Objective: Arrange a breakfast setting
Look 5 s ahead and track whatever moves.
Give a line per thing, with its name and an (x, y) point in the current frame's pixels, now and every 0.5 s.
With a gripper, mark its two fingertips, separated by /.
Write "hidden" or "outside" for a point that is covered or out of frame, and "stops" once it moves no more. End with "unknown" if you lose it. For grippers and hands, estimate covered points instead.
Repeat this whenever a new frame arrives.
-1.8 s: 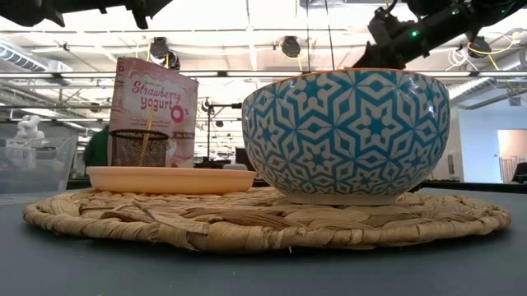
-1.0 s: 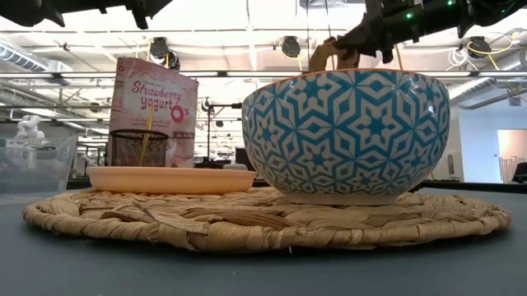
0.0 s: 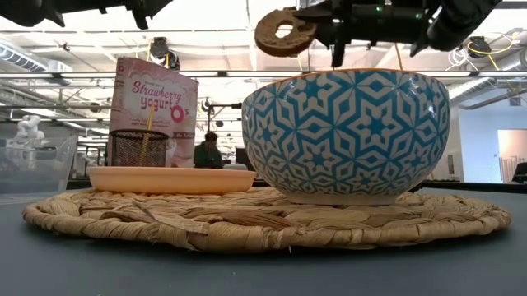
bagel slice: (285, 32) (250, 31) (214, 44) (199, 58) (197, 67) (194, 76) (180, 103) (177, 120) (182, 129) (186, 137) (189, 141)
robot's right gripper: (293, 15)/(293, 22) (262, 2)/(262, 10) (220, 14)/(220, 23) (204, 48)/(205, 57) (203, 50)/(204, 58) (202, 47)/(203, 55) (188, 70)/(190, 78) (186, 95)/(189, 102) (187, 99)/(190, 106) (191, 112)/(194, 118) (191, 112)/(194, 118)

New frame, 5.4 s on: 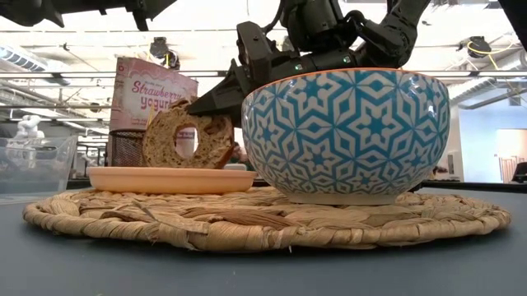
bagel slice: (189, 141) (183, 170) stops
robot's left gripper: outside outside outside outside outside (122, 24)/outside (10, 43)/(36, 28) (14, 45)/(42, 32) outside outside outside
robot's right gripper: (191, 112)/(194, 119) (188, 109)/(200, 126) (183, 82)/(195, 102) (202, 37)/(211, 58) (236, 16)/(239, 33) (239, 19)/(243, 35) stops

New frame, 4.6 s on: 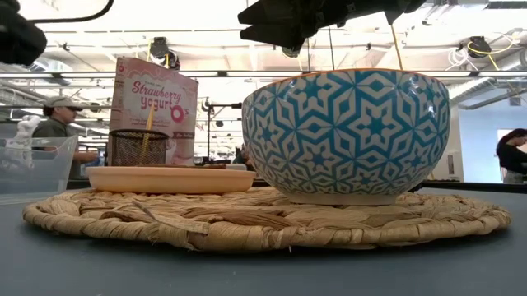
robot's left gripper: outside outside outside outside outside outside outside outside outside outside outside/(15, 31)

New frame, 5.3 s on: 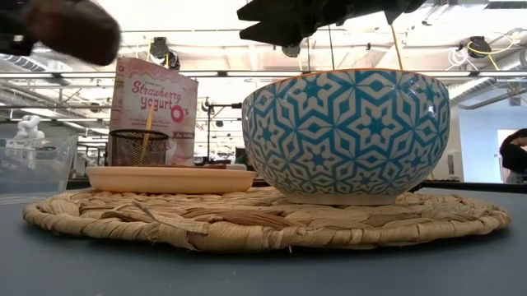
dark brown pastry: (74, 29) (183, 1) (229, 1) (257, 1) (259, 1) (260, 1) (260, 1) (260, 1) (260, 1) (262, 3) (272, 7)
robot's left gripper: (62, 45)/(76, 6) (175, 7)/outside (232, 5)/outside (249, 6)/outside (252, 8)/outside (251, 10)/outside (250, 9)/outside (250, 9)/outside (251, 10)/outside (251, 25)/outside (229, 60)/outside
robot's right gripper: (238, 15)/(242, 36) outside outside outside outside outside outside outside outside outside outside

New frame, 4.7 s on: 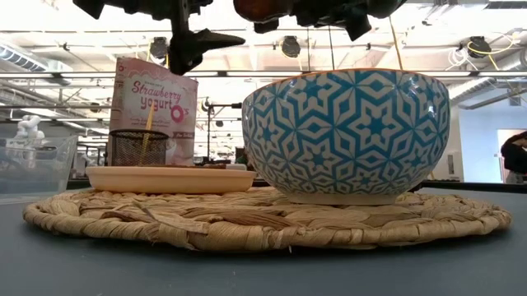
dark brown pastry: (263, 5) (278, 9) (275, 14) (263, 40) (255, 95) (248, 150) (249, 152) (251, 158) (253, 163) (251, 163) (248, 163)
robot's left gripper: (244, 43)/outside (213, 79)/(220, 18) (208, 91)/(214, 40) (176, 61)/(176, 10) (169, 44)/outside stops
robot's right gripper: outside outside outside/(272, 5) (253, 58)/(249, 61) (246, 128)/(241, 126) (243, 149)/(238, 145) (245, 157)/(239, 152) (247, 162)/(241, 157) (247, 163)/(241, 157) (249, 164)/(241, 156) (246, 163)/(238, 154)

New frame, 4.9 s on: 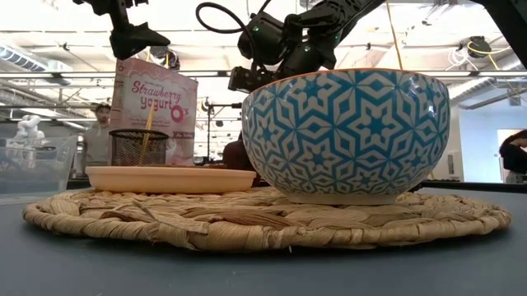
robot's left gripper: (170, 44)/outside (170, 44)/outside (170, 44)/outside (175, 38)/outside (156, 58)/(170, 9) (103, 97)/(131, 68) (116, 120)/(145, 111) (130, 131)/(162, 125) (142, 135)/(169, 131) (148, 134)/(163, 132) (152, 134)/(159, 132)
robot's right gripper: (246, 163)/(238, 154) (246, 159)/(238, 151) (246, 130)/(239, 125) (257, 43)/(250, 49) outside/(287, 9) (304, 21)/(291, 31) (279, 34)/(273, 40) stops

